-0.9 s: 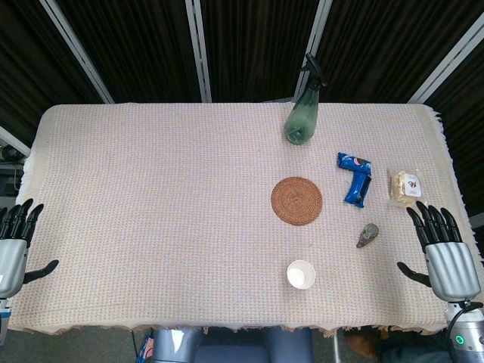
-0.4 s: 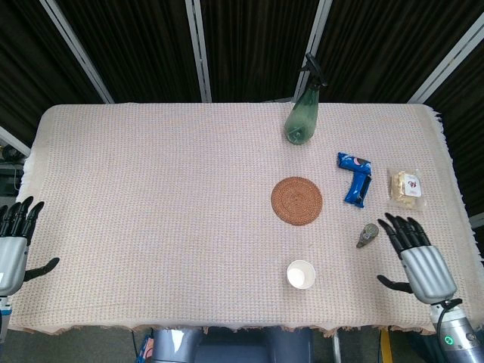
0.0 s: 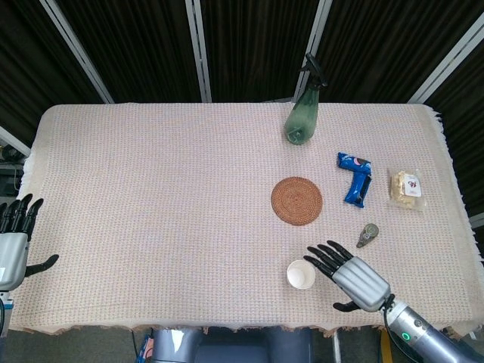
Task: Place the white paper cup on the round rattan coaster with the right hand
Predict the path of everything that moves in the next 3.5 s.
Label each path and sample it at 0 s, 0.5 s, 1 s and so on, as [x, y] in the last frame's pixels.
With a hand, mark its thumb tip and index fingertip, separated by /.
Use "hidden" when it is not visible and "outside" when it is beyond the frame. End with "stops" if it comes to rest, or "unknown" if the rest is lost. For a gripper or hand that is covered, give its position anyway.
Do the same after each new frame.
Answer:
white paper cup: [301, 275] [301, 275] [292, 277] [287, 233] [300, 197] [301, 191] stops
right robot hand: [334, 306]/[304, 257] [315, 292]/[283, 250] [295, 288]/[276, 259] [287, 246]/[274, 214] [298, 206]/[292, 177] [301, 212]/[295, 163] [333, 231]/[329, 178] [352, 243]/[349, 188]

